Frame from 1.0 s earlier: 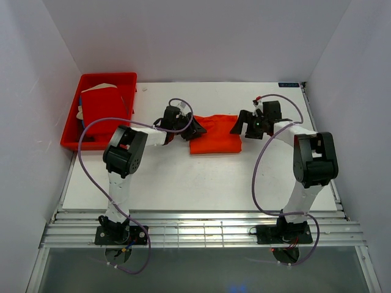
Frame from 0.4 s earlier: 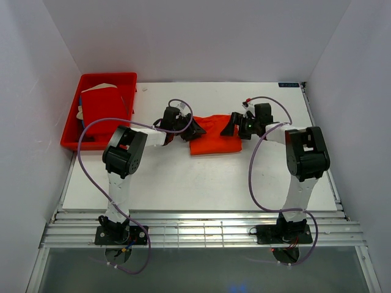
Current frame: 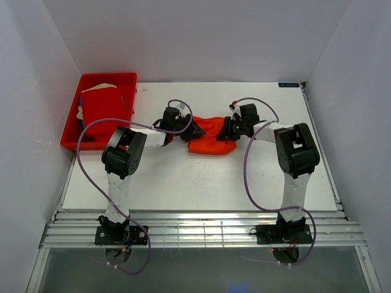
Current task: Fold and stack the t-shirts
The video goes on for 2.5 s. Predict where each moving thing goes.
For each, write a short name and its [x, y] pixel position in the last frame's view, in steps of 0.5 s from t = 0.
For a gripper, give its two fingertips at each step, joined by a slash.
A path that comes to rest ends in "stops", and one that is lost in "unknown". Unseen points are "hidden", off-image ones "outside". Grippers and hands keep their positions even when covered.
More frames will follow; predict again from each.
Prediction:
folded orange t-shirt: [212, 136] [224, 130] [261, 116] [285, 109] [286, 112] [285, 113]
robot's left gripper: [200, 137]/[205, 134] [199, 125]/[204, 121] [193, 124]/[199, 121] [186, 134]/[193, 131] [180, 138]/[193, 132] [178, 135]/[191, 129]
robot's right gripper: [217, 139]/[219, 139] [231, 131]/[232, 131] [273, 99]/[274, 99] [296, 115]/[297, 115] [292, 107]/[302, 109] [286, 73]/[301, 72]

